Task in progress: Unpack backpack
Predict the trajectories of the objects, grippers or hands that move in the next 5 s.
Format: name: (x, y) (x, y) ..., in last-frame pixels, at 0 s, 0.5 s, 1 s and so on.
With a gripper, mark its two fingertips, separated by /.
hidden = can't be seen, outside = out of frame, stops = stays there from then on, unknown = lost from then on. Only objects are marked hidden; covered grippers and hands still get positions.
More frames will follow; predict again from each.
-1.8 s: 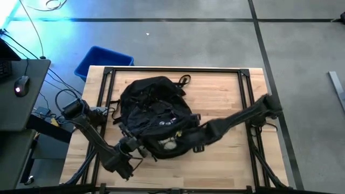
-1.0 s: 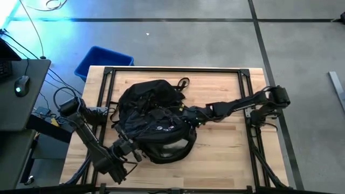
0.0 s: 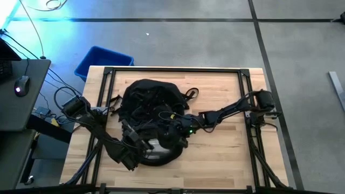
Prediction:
glossy black tablet: (158, 149) (155, 150) hidden (149, 153) (144, 154) (150, 155) (151, 154) (151, 154) (151, 154) (154, 150) (158, 147)
robot's left gripper: (149, 122)/(150, 123) (149, 123)/(150, 123) (149, 122)/(149, 122) (148, 122)/(149, 123) (147, 121)/(147, 121) (147, 124)/(148, 124) (146, 123)/(149, 128) (145, 119)/(147, 121) (145, 119)/(147, 121) (145, 128)/(146, 129) (142, 134)/(143, 136)
robot's right gripper: (171, 144)/(172, 138) (167, 147)/(167, 141) (161, 151)/(161, 144) (157, 154)/(158, 147) (155, 153)/(155, 152) (167, 148)/(167, 148) (170, 150)/(170, 150) (171, 153)/(171, 151) (171, 155)/(170, 145) (161, 124)/(161, 123) (157, 80)/(157, 80)

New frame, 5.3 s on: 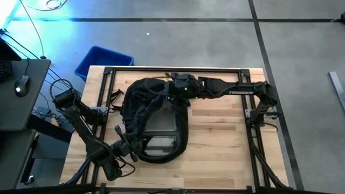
black backpack with gray lining: (156, 120) (156, 120) (160, 110) (165, 102) (167, 98) stops
glossy black tablet: (160, 145) (160, 145) (162, 141) (167, 131) (169, 127) (169, 128) (170, 128) (171, 128) (184, 101) (217, 94) (217, 97)
clear plastic pouch with blue zipper: (158, 117) (158, 117) (158, 112) (164, 104) (167, 101) stops
robot's left gripper: (142, 134)/(143, 137) (136, 129)/(140, 138) (143, 138)/(147, 146) (146, 139)/(150, 146) (146, 139)/(149, 146) (158, 138)/(159, 142) (165, 137)/(165, 137) (165, 137)/(165, 137) (164, 140)/(164, 140) (163, 140)/(163, 140) (165, 143)/(165, 144)
robot's right gripper: (159, 92)/(159, 91) (173, 110)/(173, 110) (171, 62)/(172, 62) (176, 58)/(178, 56) (179, 71)/(183, 64) (177, 122)/(177, 115) (176, 124)/(177, 118) (176, 132)/(176, 130) (186, 107)/(187, 105) (227, 95)/(229, 95) (216, 99)/(218, 100)

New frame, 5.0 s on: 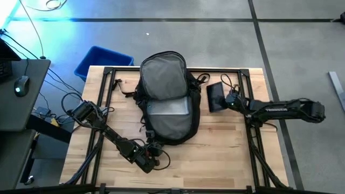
black backpack with gray lining: (168, 99) (168, 99) (168, 99) (168, 99) (168, 99) (168, 98) (170, 98) (171, 99) (169, 103) (172, 107) (174, 109)
glossy black tablet: (217, 97) (211, 96) (208, 100) (208, 100) (208, 100) (208, 100) (208, 100) (209, 100) (210, 100) (212, 101) (213, 101)
clear plastic pouch with blue zipper: (168, 101) (168, 101) (168, 101) (168, 101) (168, 101) (168, 101) (170, 100) (171, 100) (168, 105) (167, 119) (175, 120)
robot's left gripper: (165, 143)/(165, 144) (165, 144)/(165, 144) (166, 145)/(166, 145) (165, 158)/(165, 158) (157, 161)/(157, 161) (153, 163)/(153, 163) (153, 162)/(153, 163) (154, 162)/(154, 162) (156, 157)/(156, 157) (161, 150)/(161, 150) (159, 156)/(159, 156)
robot's right gripper: (216, 99)/(218, 100) (211, 95)/(214, 95) (213, 96)/(217, 96) (194, 109)/(197, 104) (177, 114)/(177, 108) (177, 113)/(177, 108) (187, 119)/(185, 113) (182, 107)/(182, 106) (174, 109)/(174, 109) (170, 118)/(170, 118) (190, 103)/(190, 103)

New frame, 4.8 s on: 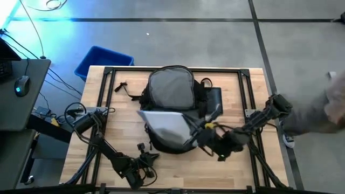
black backpack with gray lining: (174, 109) (174, 109) (175, 108) (175, 108) (175, 108) (175, 108) (175, 108) (174, 107) (169, 105) (165, 108) (165, 110)
clear plastic pouch with blue zipper: (167, 128) (186, 104) (205, 71) (219, 73) (218, 101) (218, 106) (218, 112) stops
robot's left gripper: (159, 154)/(159, 154) (158, 160)/(158, 160) (157, 161)/(157, 161) (159, 157)/(159, 157) (158, 158)/(158, 158) (155, 163)/(156, 164) (170, 127)/(170, 132) (167, 95)/(166, 100) (164, 91)/(164, 91) (161, 98)/(161, 98) (169, 110)/(169, 110)
robot's right gripper: (183, 113)/(183, 113) (201, 82)/(201, 82) (225, 45)/(225, 45) (216, 83)/(216, 83) (214, 133)/(214, 133) (213, 139)/(214, 135) (184, 150)/(184, 142) (180, 152)/(180, 145) (179, 152)/(180, 145) (178, 152)/(178, 144) (177, 150)/(177, 143)

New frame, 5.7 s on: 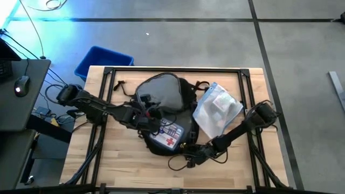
black backpack with gray lining: (165, 113) (165, 113) (164, 112) (163, 112) (161, 112) (160, 110) (160, 110) (160, 110) (153, 101) (138, 101) (140, 102)
clear plastic pouch with blue zipper: (217, 112) (216, 112) (216, 113) (216, 115) (215, 117) (214, 117) stops
blue first aid kit: (167, 134) (167, 132) (167, 131) (165, 131) (164, 131) (164, 128) (169, 116) (188, 105) (194, 109) (198, 100) (194, 86)
robot's left gripper: (161, 103)/(162, 104) (157, 109)/(158, 114) (155, 144)/(155, 146) (156, 136)/(156, 137) (150, 129)/(150, 130) (151, 127)/(151, 129) (148, 126)/(148, 127) (160, 123)/(160, 123) (148, 104)/(148, 104) (130, 98)/(130, 98) (130, 98)/(131, 99)
robot's right gripper: (178, 151)/(178, 144) (181, 146)/(181, 137) (178, 128)/(180, 121) (172, 133)/(174, 128) (171, 134)/(172, 131) (166, 130)/(168, 124) (169, 121)/(169, 118) (193, 105)/(196, 102) (196, 111)/(198, 108) (198, 103)/(201, 101) (194, 86)/(197, 86)

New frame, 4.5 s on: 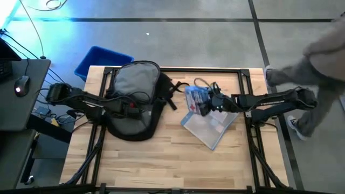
black backpack with gray lining: (138, 101) (140, 102) (142, 104) (144, 105) (141, 103) (137, 100) stops
clear plastic pouch with blue zipper: (212, 117) (212, 117) (212, 117) (212, 117) (212, 117) (212, 117) (212, 117) (212, 116) (213, 113) (201, 123) (190, 133)
blue first aid kit: (198, 100) (194, 86) (193, 80) stops
robot's left gripper: (130, 98)/(130, 98) (130, 98)/(131, 99) (142, 104)/(144, 107) (151, 111)/(152, 113) (167, 118)/(167, 118) (151, 104)/(151, 104) (165, 125)/(165, 125) (170, 143)/(170, 143) (173, 159)/(173, 159) (173, 160)/(173, 160) (173, 157)/(172, 160)
robot's right gripper: (198, 103)/(201, 101) (194, 86)/(197, 86) (191, 80)/(200, 79) (194, 88)/(205, 85) (193, 89)/(203, 85) (193, 130)/(199, 118) (203, 161)/(205, 148) (210, 154)/(211, 146) (210, 141)/(213, 137) (180, 148)/(180, 148) (168, 145)/(169, 140)

